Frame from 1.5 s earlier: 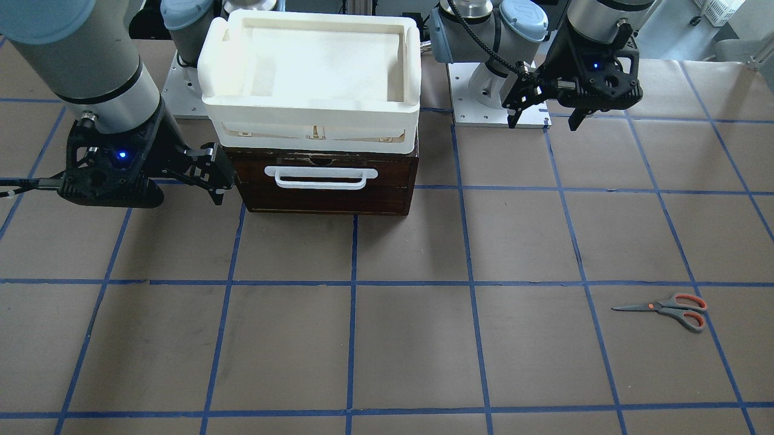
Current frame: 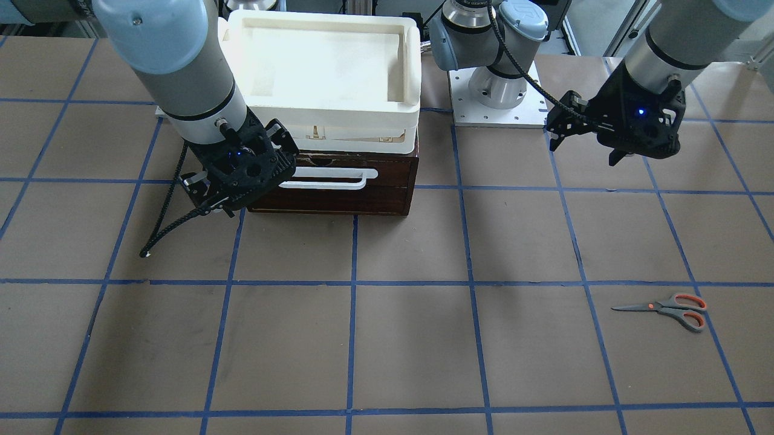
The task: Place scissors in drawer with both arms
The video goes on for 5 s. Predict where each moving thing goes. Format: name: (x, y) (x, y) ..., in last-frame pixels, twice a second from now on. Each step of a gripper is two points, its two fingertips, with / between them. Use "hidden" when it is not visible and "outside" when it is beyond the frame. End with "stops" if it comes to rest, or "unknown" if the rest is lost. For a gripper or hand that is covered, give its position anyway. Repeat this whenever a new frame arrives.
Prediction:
robot's left gripper: (606, 163)/(553, 149) (636, 205)/(587, 179) (662, 248)/(622, 213) (684, 285)/(651, 246) (692, 308)/(663, 269) (682, 324)/(658, 284) (669, 331)/(649, 291) (668, 330)/(650, 291) (671, 328)/(653, 290) (669, 328)/(652, 291) (664, 319)/(656, 303)
robot's right gripper: (284, 176)/(233, 208) (284, 162)/(245, 203) (276, 160)/(249, 205) (285, 171)/(265, 219) (291, 171)/(277, 218) (301, 177)/(296, 224) (314, 177)/(313, 224) (319, 174)/(318, 220) stops

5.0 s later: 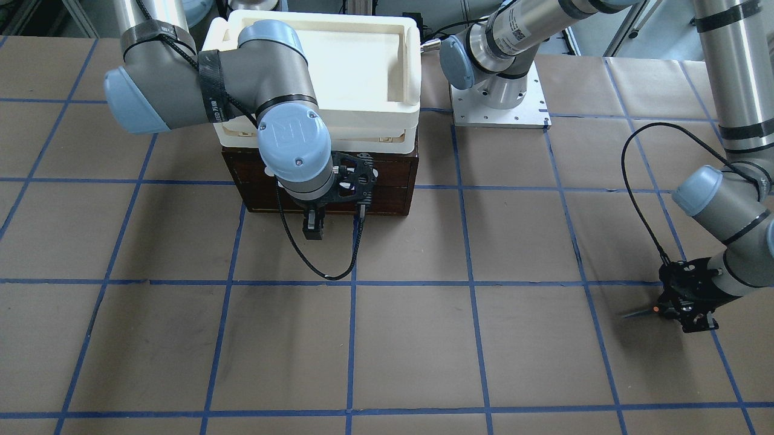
robot's right gripper: (320, 175)/(317, 221) (320, 174)/(317, 220) (320, 175)/(317, 219) (320, 177)/(317, 221) (320, 178)/(317, 223) (320, 183)/(317, 228) (321, 190)/(319, 234) (320, 197)/(317, 242) (320, 203)/(318, 248) (319, 212)/(315, 259) (318, 225)/(315, 272)

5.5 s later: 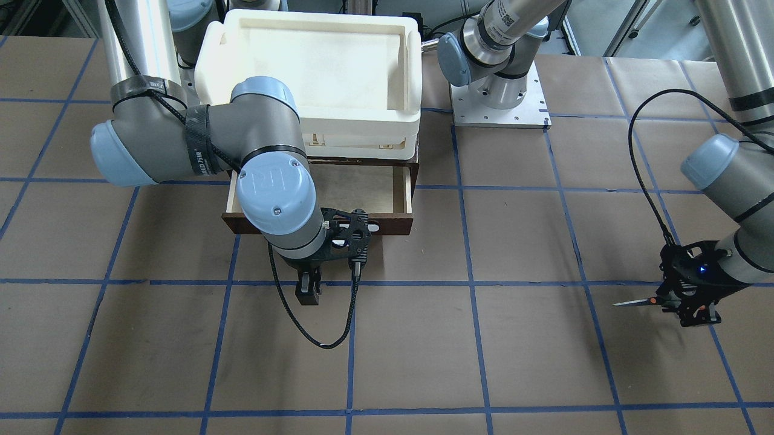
scissors with orange-grey handles: (669, 303) (667, 305) (665, 306) (661, 307) (654, 306) (647, 306) (613, 290) (577, 273) (526, 256) (466, 238) (403, 214)
wooden drawer with white handle: (319, 190) (318, 197) (317, 205) (317, 210) stops
robot's left gripper: (661, 313)/(655, 295) (657, 315)/(651, 297) (655, 317)/(649, 300) (657, 318)/(651, 300) (659, 319)/(653, 301) (645, 318)/(639, 299) (620, 305)/(615, 286) (575, 285)/(570, 265) (521, 267)/(518, 247) (451, 246)/(450, 227) (385, 219)/(386, 201)
robot's right gripper: (318, 238)/(314, 286) (313, 248)/(310, 297) (310, 260)/(306, 309) (313, 270)/(309, 320) (314, 273)/(311, 323) (315, 276)/(311, 326) (310, 271)/(304, 322) (308, 236)/(297, 289) (287, 154)/(265, 207) (267, 119)/(222, 161) (213, 128)/(146, 152)

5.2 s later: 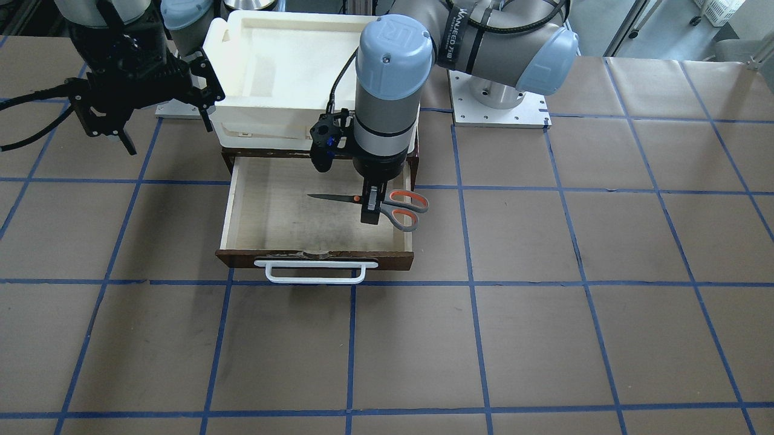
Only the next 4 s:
scissors with orange-grey handles: (380, 205) (367, 202) (360, 206) (356, 216) (353, 225) stops
robot's left gripper: (371, 213)/(373, 196) (354, 206)/(358, 189) (351, 208)/(354, 189) (356, 215)/(352, 173) (432, 227)/(394, 189) (537, 229)/(478, 209) (580, 208)/(522, 202) (576, 186)/(519, 181) (566, 178)/(512, 177)
robot's right gripper: (208, 128)/(138, 148) (208, 127)/(137, 139) (207, 128)/(136, 136) (205, 128)/(134, 135) (204, 128)/(132, 136) (203, 128)/(131, 135) (205, 129)/(133, 133) stops

